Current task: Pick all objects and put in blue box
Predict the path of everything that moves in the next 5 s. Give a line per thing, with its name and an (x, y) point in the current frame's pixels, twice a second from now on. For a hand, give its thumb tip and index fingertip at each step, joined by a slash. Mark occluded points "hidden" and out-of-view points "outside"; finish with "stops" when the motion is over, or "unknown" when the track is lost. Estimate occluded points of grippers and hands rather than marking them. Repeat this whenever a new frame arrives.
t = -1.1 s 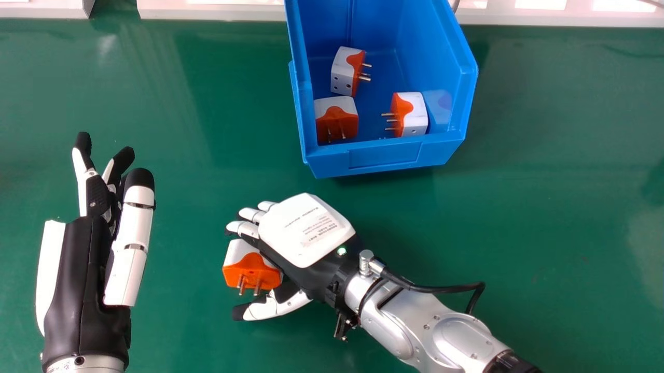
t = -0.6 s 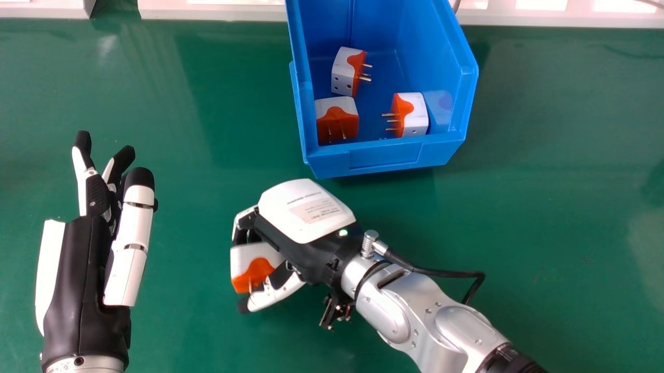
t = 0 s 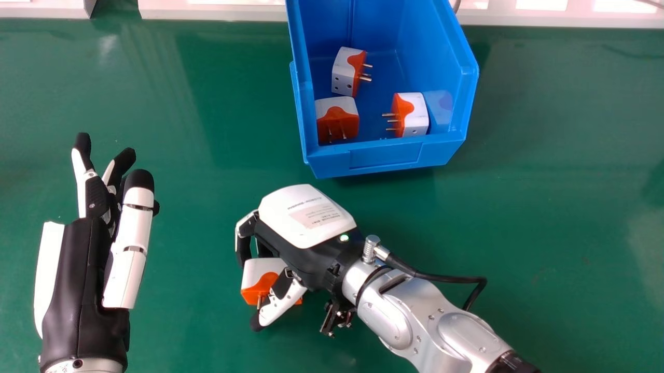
white and orange plug adapter: (270, 282) (297, 280) (342, 225) (349, 122) (356, 66) (358, 47) (368, 91) (374, 118) (373, 118) (371, 120) (369, 123)
right robot hand: (255, 324)/(244, 263) (279, 325)/(271, 259) (319, 269)/(316, 196) (324, 168)/(323, 91) (334, 110)/(335, 40) (338, 88)/(340, 25) (323, 93)/(333, 9) (312, 80)/(336, 0) (317, 97)/(361, 12) (363, 160)/(407, 58) (446, 174)/(477, 125)

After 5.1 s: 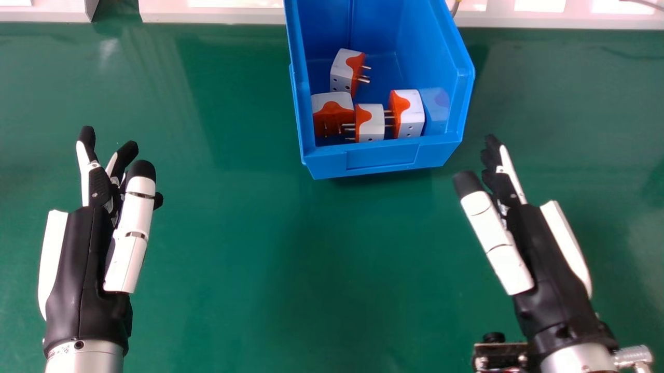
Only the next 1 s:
left robot hand: (142, 164)/(134, 144) (144, 176)/(138, 155) (149, 191)/(142, 169)
right robot hand: (463, 177)/(491, 139) (524, 180)/(550, 142) (506, 168)/(529, 127)

